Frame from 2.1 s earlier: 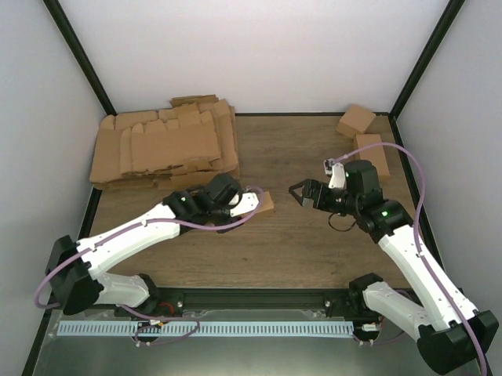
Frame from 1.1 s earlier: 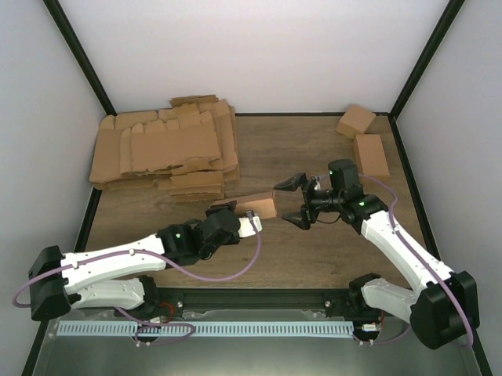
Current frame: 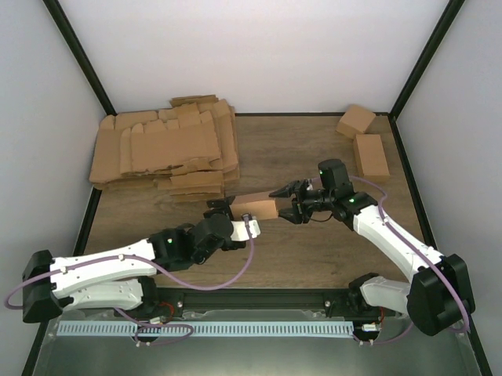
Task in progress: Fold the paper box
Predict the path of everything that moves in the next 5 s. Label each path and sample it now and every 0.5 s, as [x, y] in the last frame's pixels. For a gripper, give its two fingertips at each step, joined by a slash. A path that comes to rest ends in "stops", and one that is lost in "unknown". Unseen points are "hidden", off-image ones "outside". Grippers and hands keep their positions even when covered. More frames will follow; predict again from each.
large folded cardboard box: [248, 208] [255, 197] [265, 190] [273, 183] [280, 176] [285, 175] [288, 166] [294, 158] [312, 148] [328, 143] [348, 139]
robot's left gripper: [234, 196]/[245, 227] [228, 193]/[244, 225] [217, 189]/[238, 222] [194, 177]/[222, 209] [185, 171]/[217, 201] [161, 163]/[196, 191] [161, 162]/[196, 187] [159, 163]/[194, 187] [147, 163]/[181, 189] [144, 165]/[178, 193] [168, 173]/[201, 199]
robot's right gripper: [270, 196]/[275, 212] [279, 186]/[284, 202] [286, 181]/[291, 197] [294, 176]/[299, 191] [300, 172]/[305, 186] [304, 173]/[310, 186] [308, 165]/[313, 177] [312, 160]/[318, 171] [329, 155]/[334, 166] [341, 151]/[348, 162] [356, 146]/[364, 158]

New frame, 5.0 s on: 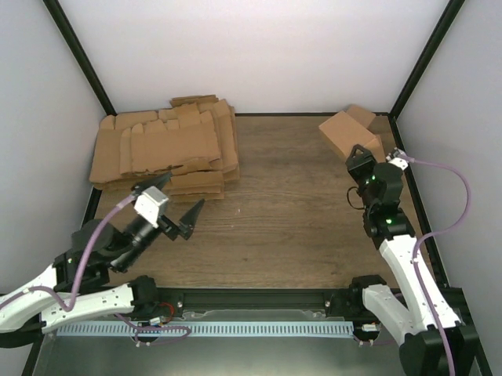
large folded cardboard box: [350, 139] [374, 133] [378, 148] [379, 152] [381, 145] [378, 148] [376, 150] [372, 156] [369, 163] stops
robot's left gripper: [172, 174]/[205, 200] [193, 185]/[223, 211] [195, 188]/[224, 213] [195, 188]/[225, 213] [195, 187]/[225, 212] [194, 187]/[224, 212] [190, 186]/[221, 211] [189, 186]/[219, 211] [193, 188]/[222, 213] stops
robot's right gripper: [358, 145]/[366, 158] [382, 138]/[386, 151] [385, 153]/[385, 166] [383, 157]/[383, 169] [384, 149]/[384, 162] [382, 151]/[381, 166] [380, 153]/[377, 180] [378, 157]/[377, 184] [373, 169]/[378, 196] [365, 162]/[382, 186] [324, 158]/[350, 168]

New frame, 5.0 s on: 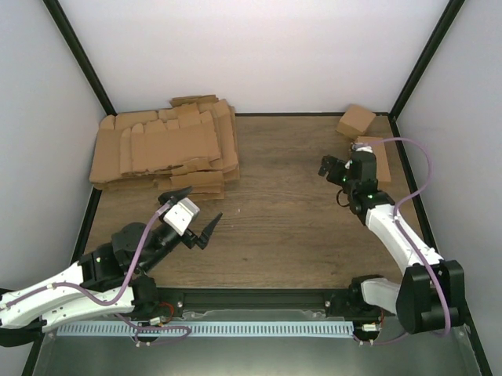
large folded cardboard box: [372, 162] [372, 162] [372, 162] [373, 163] [375, 164] [388, 165] [400, 166] [406, 167] stops
robot's right gripper: [323, 158]/[349, 168] [308, 155]/[331, 157] [319, 157]/[319, 157] [338, 164]/[338, 164] [347, 166]/[347, 166] [358, 168]/[358, 168] [377, 168]/[377, 168] [370, 167]/[370, 167] [370, 178]/[372, 178] [376, 182]/[378, 182] [349, 168]/[351, 168]

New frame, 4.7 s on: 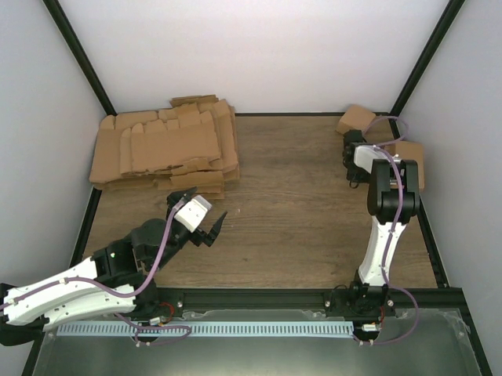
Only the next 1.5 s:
robot's left gripper: [198, 188]/[227, 213] [199, 189]/[228, 212] [178, 181]/[211, 190] [152, 191]/[181, 185]
robot's right gripper: [369, 179]/[371, 179] [323, 154]/[328, 154] [303, 169]/[331, 168] [320, 185]/[348, 189]

